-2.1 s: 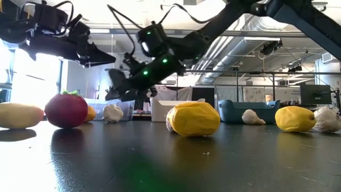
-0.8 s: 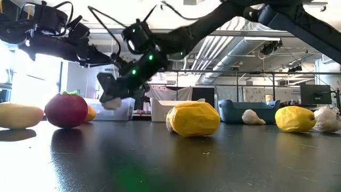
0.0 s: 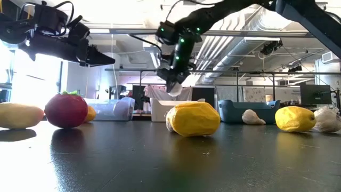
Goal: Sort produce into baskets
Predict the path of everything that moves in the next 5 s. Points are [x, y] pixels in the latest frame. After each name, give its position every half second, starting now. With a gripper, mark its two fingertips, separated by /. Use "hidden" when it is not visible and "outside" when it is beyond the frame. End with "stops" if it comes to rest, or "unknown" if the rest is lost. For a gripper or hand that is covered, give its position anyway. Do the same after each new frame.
white garlic bulb: [174, 89] [183, 102] hidden hidden hidden hidden hidden hidden hidden hidden hidden
wrinkled yellow lemon: [194, 119] [194, 119] [194, 119] [194, 119] [194, 119] [194, 119] [194, 119] [194, 119] [194, 119] [194, 119] [213, 106]
right gripper: [168, 92]/[178, 87] [177, 106]/[188, 103] [180, 109]/[191, 109] [178, 106]/[190, 105] [167, 94]/[172, 92] [162, 94]/[165, 94] [168, 85]/[171, 86] [182, 89]/[185, 90] [193, 99]/[188, 94] [194, 117]/[194, 111] [219, 115]/[217, 107]

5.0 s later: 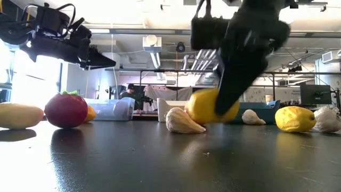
wrinkled yellow lemon: [213, 106] [224, 107] [236, 108] [248, 109] hidden hidden hidden hidden hidden hidden hidden
left gripper: [116, 63]/[115, 66] [116, 63]/[115, 66] [116, 63]/[115, 66] [116, 63]/[115, 66] [116, 63]/[115, 66] [116, 63]/[115, 66] [116, 63]/[115, 65] [116, 63]/[115, 65] [117, 61]/[116, 64] [119, 50]/[117, 53] [120, 33]/[118, 35]
right gripper: [219, 115]/[217, 107] [228, 113]/[230, 107] [236, 111]/[243, 108] [245, 109]/[256, 108] [241, 104]/[251, 102] [237, 100]/[246, 97] [238, 93]/[247, 90] [242, 86]/[253, 83] [238, 102]/[245, 100] [223, 99]/[227, 98] [200, 82]/[202, 84]

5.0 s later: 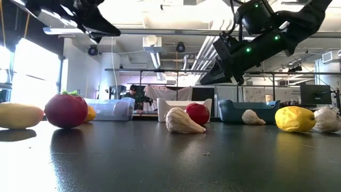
red tomato with green stem: [66, 110] [66, 110] [66, 110] [66, 110] [68, 111] [70, 111] [72, 111] [88, 97] [91, 88] [97, 97] [100, 107]
left gripper: [120, 33]/[118, 35] [101, 43]/[103, 41] [89, 58]/[92, 57] [64, 74]/[78, 79] [65, 85]/[81, 89] [66, 97]/[83, 98] [67, 108]/[85, 107] [86, 95]/[96, 94] [92, 87]/[94, 86] [99, 98]/[96, 96] [103, 107]/[98, 105]
right gripper: [200, 82]/[202, 84] [205, 90]/[207, 91] stops

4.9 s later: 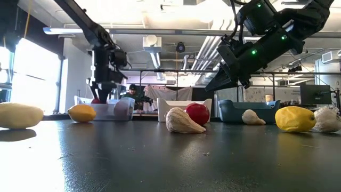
red tomato with green stem: [100, 106] [101, 109] [100, 109] [101, 109] [100, 110] [97, 110] stops
left gripper: [103, 107]/[97, 105] [104, 109]/[99, 107] [103, 110]/[99, 108] [104, 110]/[99, 108] [105, 110]/[99, 108] [110, 100]/[102, 97] [122, 84]/[113, 83] [138, 77]/[129, 80] [146, 83]/[141, 85] [150, 79]/[147, 81] [153, 72]/[151, 74]
right gripper: [205, 90]/[207, 91] [205, 90]/[207, 91] [205, 90]/[207, 91] [205, 90]/[208, 91] [206, 91]/[209, 92] [206, 91]/[208, 92] [206, 91]/[208, 92] [206, 91]/[208, 92] [206, 91]/[208, 92] [209, 89]/[213, 90] [212, 87]/[219, 88]

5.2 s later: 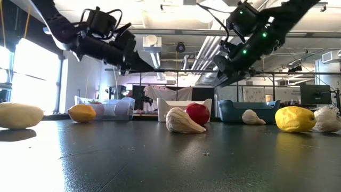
white garlic bulb: [326, 119] [326, 119] [326, 119] [326, 119] [326, 119] [330, 120] [335, 122] [335, 122] [330, 121] stops
left gripper: [155, 69]/[153, 71] [155, 73]/[153, 74] [152, 76]/[151, 78] [151, 73]/[150, 74] [151, 73]/[149, 75] [153, 66]/[152, 68] [157, 60]/[155, 62] [157, 61]/[155, 62] [157, 61]/[155, 62] [156, 63]/[154, 65] [155, 65]/[154, 67]
right gripper: [214, 86]/[221, 87] [232, 92]/[238, 92] [237, 89]/[243, 92] [255, 77]/[261, 82] [313, 88]/[318, 86] [320, 108]/[327, 106] [325, 123]/[331, 120] [324, 121]/[329, 120] [308, 102]/[313, 101] [310, 102]/[328, 103] [312, 116]/[338, 117]

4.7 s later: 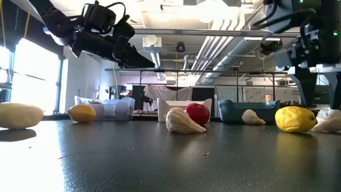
white garlic bulb: [329, 121] [329, 121] [310, 109] [290, 98] [232, 83] [189, 87] [182, 100] [182, 108] hidden hidden hidden
yellow lemon with dark spots: [295, 119] [295, 119] [288, 119] [280, 119] [277, 119] stops
left gripper: [155, 65]/[154, 67] [155, 65]/[154, 67] [151, 63]/[150, 64] [147, 60]/[146, 62] [144, 55]/[143, 57] [143, 53]/[142, 55] [143, 53]/[142, 55] [142, 59]/[141, 61] [141, 64]/[139, 65] [139, 68]/[137, 70] [121, 75]/[119, 76]
right gripper: [307, 109]/[335, 111] [314, 122]/[340, 121] [299, 110]/[321, 111] [285, 99]/[301, 102] [227, 85]/[237, 86] [182, 89]/[191, 88] [175, 102]/[186, 101] [175, 105]/[186, 105] [174, 95]/[182, 95] [173, 84]/[177, 85] [190, 75]/[194, 76]

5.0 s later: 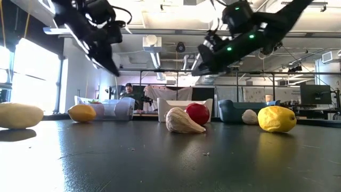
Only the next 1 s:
left gripper: [119, 75]/[117, 76] [101, 91]/[98, 91] [82, 108]/[80, 106]
right gripper: [192, 74]/[195, 75] [200, 78]/[203, 79] [208, 82]/[210, 84]

